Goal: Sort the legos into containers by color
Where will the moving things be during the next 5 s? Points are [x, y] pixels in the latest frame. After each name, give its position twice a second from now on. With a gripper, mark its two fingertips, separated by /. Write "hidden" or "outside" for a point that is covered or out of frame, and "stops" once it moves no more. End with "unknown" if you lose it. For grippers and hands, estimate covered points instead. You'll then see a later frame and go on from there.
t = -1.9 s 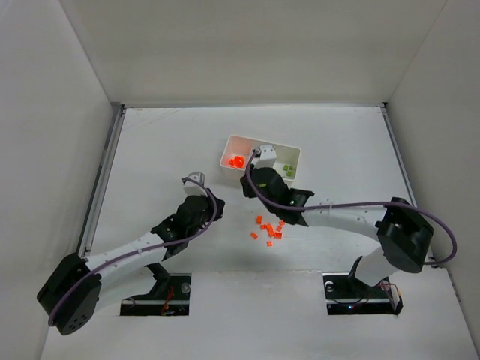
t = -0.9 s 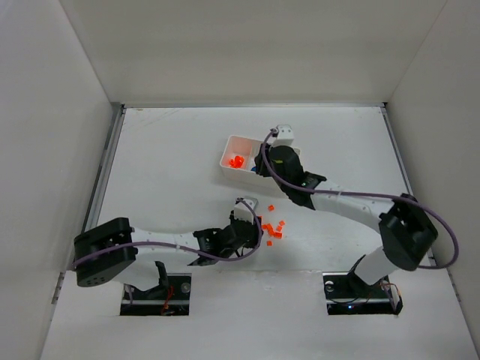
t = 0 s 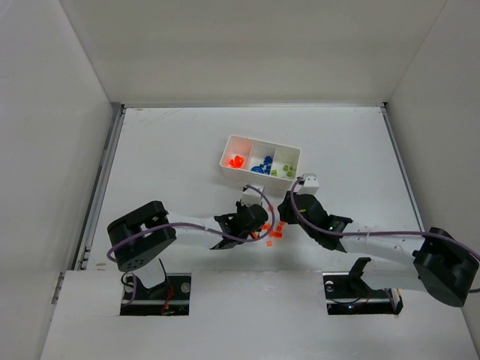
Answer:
small orange lego: [271, 208] hidden hidden hidden hidden hidden hidden [234, 164] [234, 164] hidden hidden
robot's left gripper: [254, 214]/[258, 215] [234, 161]/[239, 160] [232, 157]/[239, 156] [227, 161]/[238, 159] [222, 202]/[235, 203] [236, 233]/[250, 239] [248, 235]/[261, 242] [252, 231]/[260, 236] [248, 218]/[254, 221] [233, 161]/[240, 161] [233, 153]/[240, 152]
robot's right gripper: [278, 207]/[285, 207] [265, 210]/[276, 209] [267, 209]/[275, 208] [269, 205]/[272, 205] [243, 164]/[246, 164] [234, 152]/[244, 150] [253, 169]/[263, 168] [275, 196]/[283, 195] [273, 225]/[281, 224] [274, 236]/[285, 234] [273, 237]/[283, 235]

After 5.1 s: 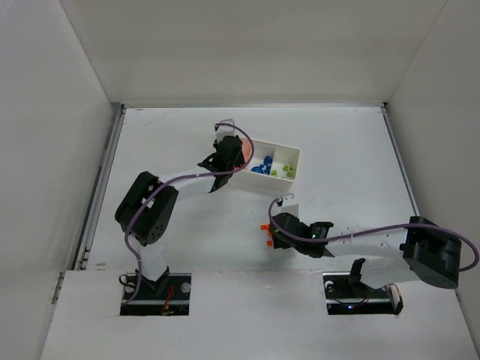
orange lego brick: [271, 232] [271, 232] [271, 232] [271, 232] [271, 232] hidden hidden hidden hidden hidden [242, 160]
robot's left gripper: [233, 153]/[240, 152] [233, 152]/[247, 151] [225, 177]/[239, 176] [231, 209]/[244, 210] [252, 228]/[265, 232] [269, 234]/[278, 237] [273, 228]/[278, 229] [263, 195]/[267, 195] [242, 151]/[246, 150] [233, 154]/[242, 152] [219, 167]/[228, 165]
robot's right gripper: [273, 237]/[283, 235] [275, 235]/[281, 233] [273, 204]/[279, 203] [242, 149]/[248, 148] [235, 148]/[246, 146] [267, 163]/[276, 163] [284, 188]/[292, 189] [286, 200]/[293, 201] [276, 222]/[283, 221] [269, 224]/[279, 222] [267, 222]/[275, 219]

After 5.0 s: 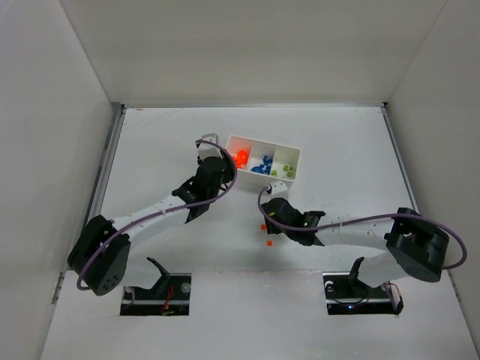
robot's left gripper: [222, 164]/[232, 162] [215, 171]/[225, 170] [212, 186]/[221, 185] [226, 211]/[236, 211] [244, 228]/[256, 231] [260, 229]/[270, 230] [262, 225]/[271, 226] [260, 223]/[268, 224] [253, 210]/[258, 211] [236, 155]/[240, 154] [232, 154]/[242, 152]
robot's right gripper: [267, 221]/[275, 218] [266, 224]/[274, 221] [266, 220]/[270, 218] [243, 154]/[247, 153] [233, 151]/[242, 150] [263, 165]/[273, 165] [281, 193]/[289, 193] [282, 198]/[290, 198] [286, 203]/[291, 204] [275, 231]/[283, 230] [267, 244]/[276, 241]

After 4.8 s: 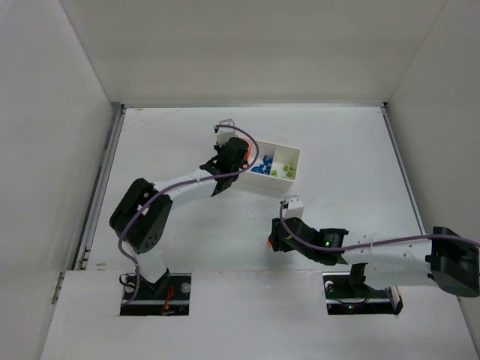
small orange lego: [269, 243] hidden hidden hidden [228, 267] [225, 265] hidden hidden hidden hidden hidden
robot's left gripper: [234, 153]/[239, 152] [231, 154]/[241, 152] [228, 164]/[239, 163] [216, 174]/[229, 172] [206, 195]/[218, 193] [188, 189]/[199, 184] [176, 187]/[186, 179] [168, 185]/[178, 176] [178, 188]/[188, 180] [209, 206]/[221, 202] [241, 224]/[255, 226]
robot's right gripper: [269, 238]/[279, 236] [266, 243]/[274, 240] [267, 243]/[271, 242] [269, 241]/[270, 240] [253, 208]/[256, 207] [225, 261]/[232, 255] [221, 265]/[228, 260] [222, 264]/[225, 262] [227, 235]/[230, 233] [230, 162]/[234, 161] [229, 155]/[238, 153]

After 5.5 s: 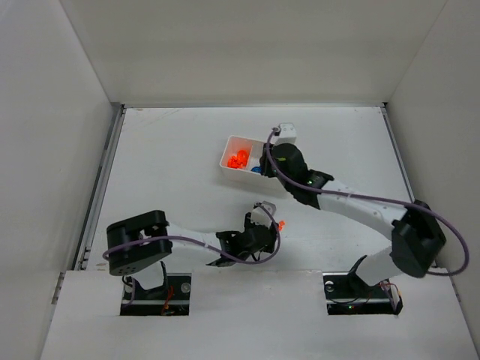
small orange lego: [279, 228] hidden hidden hidden hidden hidden hidden hidden [243, 166] stops
small orange lego: [282, 223] hidden hidden hidden hidden hidden hidden hidden hidden hidden [254, 187]
robot's left gripper: [263, 230]/[276, 236] [274, 226]/[283, 231] [278, 225]/[284, 229] [277, 224]/[280, 227] [253, 179]/[257, 180] [240, 156]/[244, 156] [237, 156]/[246, 155] [234, 148]/[244, 146] [228, 154]/[238, 153] [219, 164]/[229, 162] [202, 179]/[212, 176]
robot's right gripper: [261, 159]/[268, 158] [289, 179]/[296, 180] [293, 181]/[300, 182] [297, 188]/[304, 190] [280, 217]/[290, 217] [280, 224]/[290, 224] [277, 223]/[285, 222] [277, 226]/[284, 225] [278, 223]/[282, 223] [277, 220]/[279, 220] [261, 194]/[268, 193]

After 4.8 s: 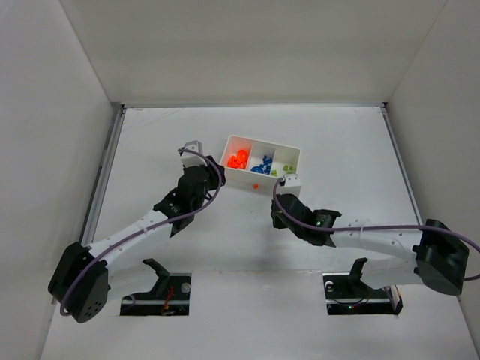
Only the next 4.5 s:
small orange lego: [256, 186] [251, 188] hidden hidden hidden hidden hidden hidden [239, 162] [239, 162]
robot's left gripper: [212, 169]/[223, 167] [197, 183]/[207, 180] [197, 186]/[207, 183] [199, 185]/[209, 182] [198, 186]/[209, 183] [195, 189]/[208, 185] [192, 194]/[208, 189] [188, 197]/[212, 189] [182, 196]/[206, 185] [180, 204]/[204, 192]
robot's right gripper: [272, 213]/[274, 213] [257, 198]/[266, 197] [249, 189]/[256, 189] [250, 187]/[254, 187] [254, 191]/[256, 191] [244, 174]/[247, 174] [236, 153]/[245, 153] [265, 160]/[289, 161] [313, 181]/[335, 190] [319, 188]/[340, 199]

